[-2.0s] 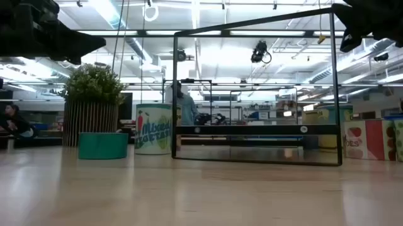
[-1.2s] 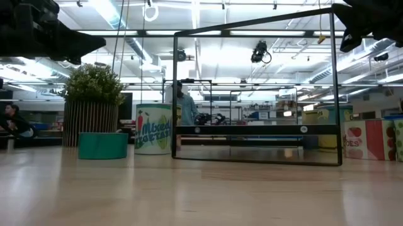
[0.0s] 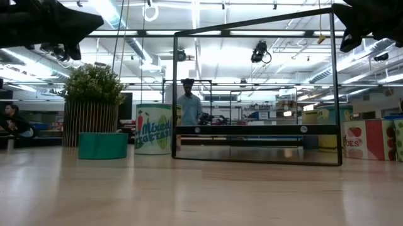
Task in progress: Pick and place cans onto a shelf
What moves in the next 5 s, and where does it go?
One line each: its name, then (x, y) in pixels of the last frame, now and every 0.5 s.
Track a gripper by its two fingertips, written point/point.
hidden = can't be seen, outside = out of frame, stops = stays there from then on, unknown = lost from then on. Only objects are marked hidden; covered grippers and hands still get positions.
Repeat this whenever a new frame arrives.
yellow-green oranges can: hidden hidden hidden hidden hidden hidden hidden (183, 129) (189, 129) (197, 129) (198, 129)
robot's left gripper: (104, 22)/(103, 19) (134, 42)/(133, 35) (162, 68)/(167, 60) (173, 92)/(184, 85) (174, 99)/(185, 96) (146, 100)/(153, 100) (150, 111)/(150, 112) (165, 120)/(170, 118) (182, 124)/(189, 123) (185, 122)/(189, 123) (186, 116)/(191, 116)
robot's right gripper: outside/(331, 9) outside outside/(329, 3) (313, 37)/(313, 43) (307, 42)/(305, 47) (308, 42)/(304, 49) (310, 28)/(303, 37) (309, 29)/(302, 38) (306, 29)/(300, 38) stops

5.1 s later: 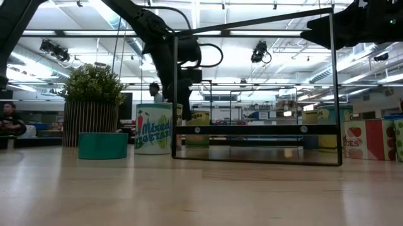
yellow-green oranges can: (198, 129) (202, 129) (207, 130) (210, 114) (237, 102) (263, 103) (267, 98) (272, 96) (275, 95) (276, 98) (277, 99)
robot's left gripper: (185, 118)/(190, 119) (198, 116)/(203, 117) (202, 119)/(209, 119) (203, 96)/(212, 95) (233, 92)/(249, 88) (252, 94)/(269, 91) (253, 92)/(272, 85) (259, 88)/(279, 79) (262, 88)/(281, 79) (261, 88)/(278, 83) (260, 71)/(276, 66)
robot's right gripper: (305, 27)/(300, 36) (305, 27)/(299, 36) (304, 27)/(299, 36) (301, 33)/(300, 40) (293, 52)/(296, 56) (289, 78)/(292, 77) (276, 92)/(283, 89) (265, 94)/(274, 92) (263, 96)/(270, 94) (265, 100)/(270, 97) (266, 103)/(272, 99)

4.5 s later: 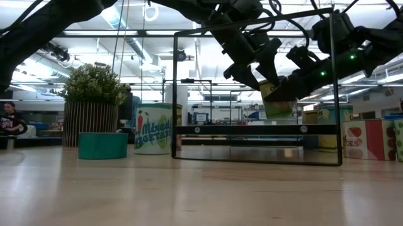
yellow-green oranges can: (276, 98) (277, 99) (277, 100) (279, 100) (276, 104) (272, 110) stops
robot's left gripper: (261, 88)/(278, 83) (260, 71)/(276, 66) (246, 74)/(260, 70) (241, 66)/(253, 64) (234, 72)/(245, 75) (220, 68)/(230, 66) (201, 65)/(211, 58) (199, 66)/(210, 58) (199, 66)/(210, 58) (211, 93)/(226, 88) (222, 105)/(239, 101)
robot's right gripper: (265, 100)/(270, 97) (266, 103)/(272, 99) (268, 105)/(273, 101) (269, 102)/(272, 101) (266, 102)/(269, 101) (260, 113)/(263, 111) (262, 117)/(267, 116) (267, 112)/(271, 111) (274, 111)/(279, 108) (276, 104)/(282, 103) (278, 102)/(284, 100)

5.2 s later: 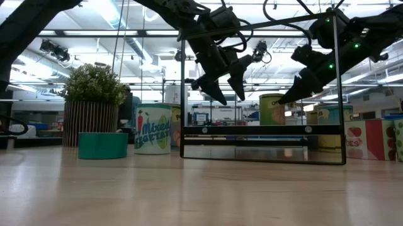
yellow-green oranges can: (272, 112) (272, 112) (277, 112) (282, 112) stops
yellow and purple peaches can: (169, 127) (169, 127) (169, 127) (169, 127) (169, 127) (169, 127) (169, 127) (169, 127) (173, 127) (179, 127) (181, 127)
robot's left gripper: (226, 104)/(243, 99) (237, 102)/(254, 98) (246, 110)/(263, 106) (245, 95)/(262, 91) (209, 89)/(222, 88) (185, 78)/(195, 78) (153, 90)/(162, 87) (136, 105)/(143, 106) (155, 117)/(162, 114) (166, 116)/(177, 114) (175, 121)/(185, 119)
robot's right gripper: (279, 102)/(284, 100) (282, 94)/(289, 91) (284, 95)/(292, 91) (284, 84)/(291, 82) (284, 82)/(290, 81) (281, 74)/(285, 74) (281, 70)/(283, 72) stops

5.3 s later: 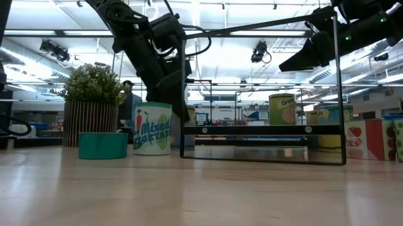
yellow and purple peaches can: (181, 127) (190, 110) (198, 93) (217, 87) (235, 95) (245, 105) (247, 110) (248, 112) (248, 112) (249, 112) (252, 112)
robot's left gripper: (178, 122)/(188, 120) (181, 116)/(190, 113) (193, 88)/(203, 82) (215, 82)/(225, 76) (232, 90)/(242, 86) (246, 98)/(254, 94) (246, 101)/(257, 101) (252, 85)/(260, 87) (228, 94)/(235, 99) (228, 95)/(238, 105) (234, 97)/(240, 99)

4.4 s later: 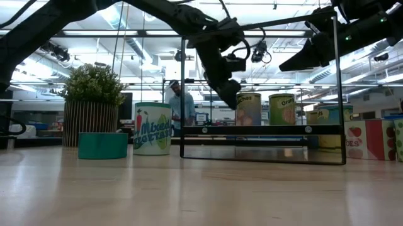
yellow and purple peaches can: (248, 112) (252, 112) (255, 113) stops
robot's left gripper: (225, 98)/(234, 108) (231, 95)/(237, 100) (240, 97)/(248, 104) (232, 95)/(239, 107) (231, 95)/(237, 104) (231, 94)/(238, 102) (227, 83)/(234, 85) (211, 86)/(219, 88) (199, 80)/(207, 80) (184, 83)/(190, 83) (181, 82)/(183, 75)
robot's right gripper: (279, 68)/(281, 69) (279, 70)/(283, 70) (279, 70)/(283, 70) (279, 70)/(283, 71) (291, 89)/(300, 80) (285, 103)/(294, 91) (283, 97)/(291, 86) (278, 97)/(281, 86) (257, 97)/(259, 77) (248, 106)/(250, 85) (247, 89)/(251, 68)

